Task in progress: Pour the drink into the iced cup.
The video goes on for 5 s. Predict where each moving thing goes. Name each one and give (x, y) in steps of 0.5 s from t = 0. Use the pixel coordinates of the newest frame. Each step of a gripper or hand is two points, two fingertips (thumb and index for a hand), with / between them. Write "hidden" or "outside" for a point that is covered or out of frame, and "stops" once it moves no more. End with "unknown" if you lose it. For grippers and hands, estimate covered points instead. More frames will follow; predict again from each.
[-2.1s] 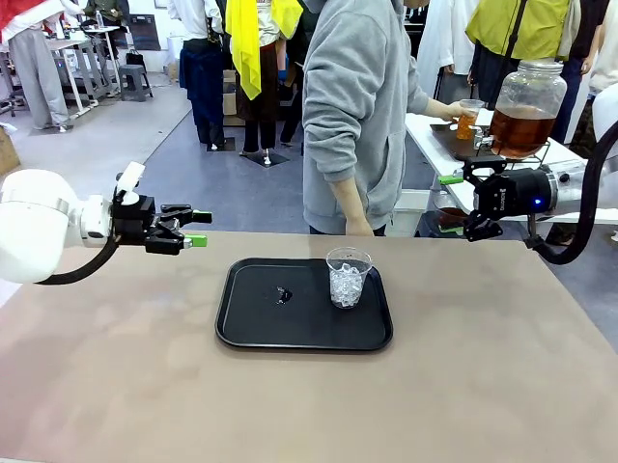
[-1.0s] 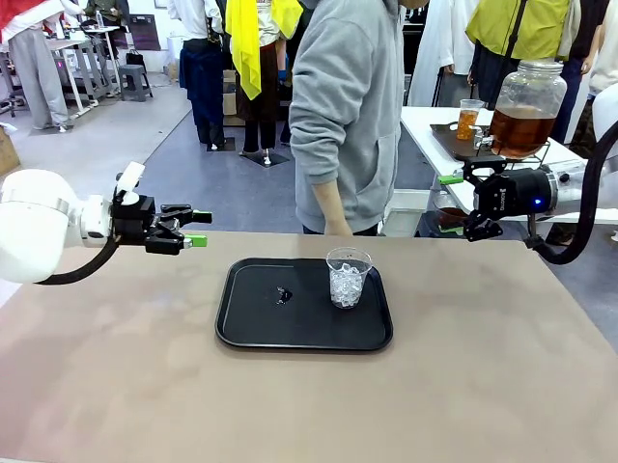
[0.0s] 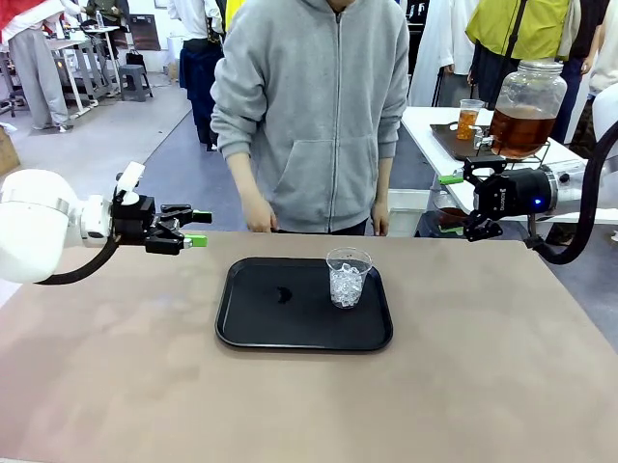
hand on the left: (277, 228)/(268, 236) (311, 199)/(322, 211) (342, 222)/(349, 251) (341, 222)/(348, 253) (337, 221)/(345, 252) (335, 223)/(345, 252) (334, 223)/(345, 252) (332, 223)/(345, 252) (329, 226)/(343, 254) stops
hand on the right: (377, 232)/(382, 236) (389, 232)/(395, 236) (391, 233)/(396, 236) (392, 233)/(398, 237) (389, 233)/(394, 237) (386, 233)/(392, 237) (383, 233)/(390, 238) (381, 234)/(388, 239) (374, 234)/(381, 239) stops
robot's right gripper: (439, 228)/(437, 183) (439, 228)/(437, 183) (439, 228)/(437, 183) (439, 228)/(437, 183) (438, 222)/(438, 180) (425, 200)/(436, 175) (424, 201)/(434, 179) (420, 187)/(432, 184) (414, 204)/(422, 224) (411, 220)/(418, 241) (411, 219)/(418, 240)

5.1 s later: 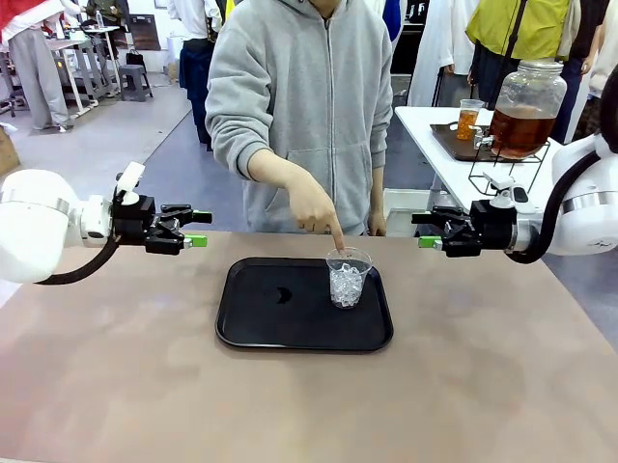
clear plastic cup with ice: (348, 278) (348, 278) (348, 278) (348, 278) (348, 278) (348, 278) (347, 277) (346, 277) (346, 277) (343, 274) (346, 255)
hand on the left: (329, 229)/(343, 255) (331, 228)/(343, 254) (331, 228)/(343, 254) (331, 228)/(344, 254) (301, 215)/(305, 231) (270, 203)/(266, 209) (258, 218)/(252, 227) (245, 233)/(238, 244) (245, 233)/(238, 244) (246, 233)/(239, 244) (253, 233)/(245, 244)
robot's right gripper: (410, 221)/(417, 242) (394, 239)/(402, 261) (386, 250)/(390, 273) (374, 261)/(378, 284) (363, 267)/(367, 291) (356, 268)/(360, 292) (349, 270)/(354, 295) (338, 270)/(342, 295) (332, 268)/(335, 293) (328, 271)/(330, 286) (332, 248)/(334, 262)

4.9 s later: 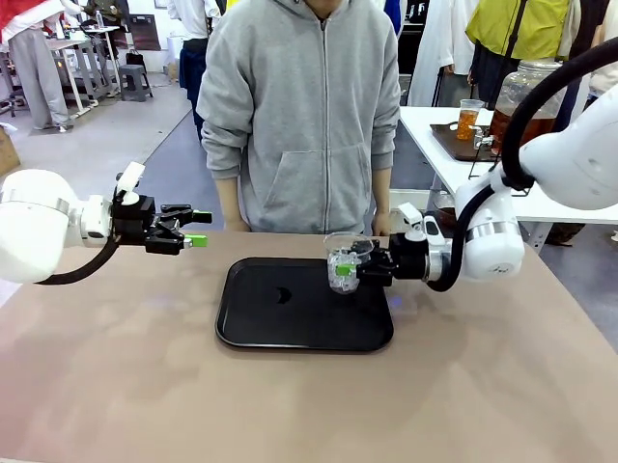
clear plastic cup with ice: (346, 262) (349, 227) (351, 216) (351, 218) (351, 218) (351, 218) (351, 218) (351, 218) (354, 217) (358, 215) (347, 214)
hand on the left: (250, 233)/(242, 244) (263, 232)/(255, 243) (280, 222)/(275, 233) (330, 195)/(307, 213) (374, 183)/(339, 202) (377, 199)/(351, 210) (377, 200)/(346, 213) (377, 200)/(347, 213) (379, 199)/(353, 213) (380, 198)/(356, 211) (369, 197)/(346, 209)
hand on the right: (377, 234)/(383, 240) (383, 232)/(389, 238) (389, 230)/(395, 236) (392, 230)/(397, 235) (394, 229)/(399, 235) (398, 228)/(403, 234) (401, 227)/(406, 232) (400, 227)/(405, 233) (399, 228)/(404, 234) stops
robot's right gripper: (330, 257)/(333, 271) (334, 209)/(336, 222) (334, 213)/(337, 226) (334, 213)/(337, 226) (334, 213)/(337, 226) (334, 213)/(337, 226) (335, 213)/(337, 226) (335, 213)/(337, 226) (336, 212)/(338, 227) (371, 211)/(374, 229) (414, 224)/(419, 244)

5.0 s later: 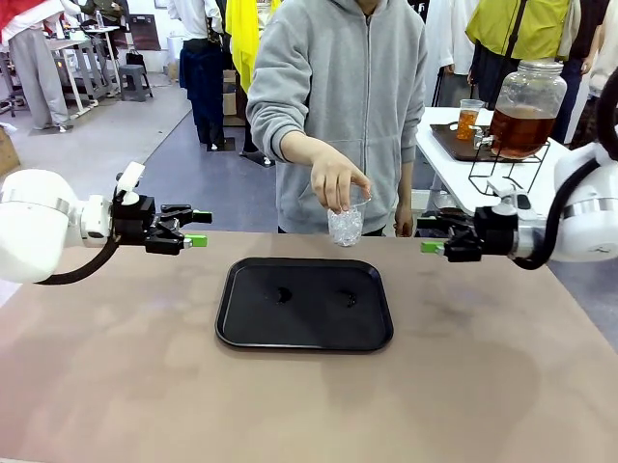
clear plastic cup with ice: (347, 214) (344, 217) (341, 217) (372, 200) (416, 176) (453, 163) (465, 167) stops
hand on the left: (369, 197)/(346, 209) (366, 199)/(344, 211) (363, 199)/(341, 212) (387, 184)/(380, 195) (440, 158)/(438, 168) (483, 135)/(488, 141) (486, 132)/(490, 132) (489, 131)/(493, 131) (493, 129)/(496, 132) stops
hand on the right: (398, 231)/(404, 236) (397, 231)/(403, 236) (398, 230)/(403, 235) (400, 207)/(407, 213) (423, 179)/(435, 175) (451, 163)/(461, 154) (462, 167)/(471, 157) stops
robot's right gripper: (414, 224)/(419, 244) (432, 235)/(441, 259) stops

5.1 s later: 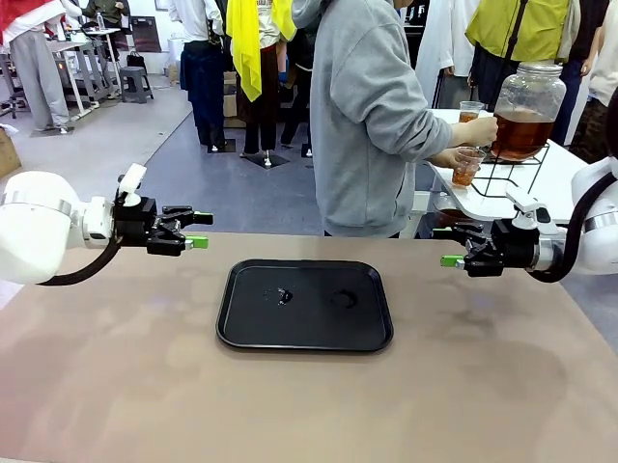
clear plastic cup with ice: (466, 167) (466, 167) (464, 167) (464, 168) (455, 162) (460, 131) (471, 130) (480, 135) stops
hand on the left: (493, 128)/(496, 132) (492, 129)/(495, 132) (489, 129)/(492, 133) (480, 133)/(484, 135) (487, 134)/(490, 125) (436, 177)/(433, 185) (421, 195)/(415, 206) (416, 200)/(411, 210) (416, 204)/(410, 214) (406, 217)/(400, 225) (391, 225)/(385, 232)
hand on the right: (462, 166)/(473, 156) (460, 166)/(473, 156) (458, 165)/(471, 156) (458, 165)/(470, 157) (446, 160)/(461, 152) (458, 127)/(466, 119) (481, 129)/(486, 122) (479, 136)/(486, 128) (476, 136)/(474, 123) outside outside

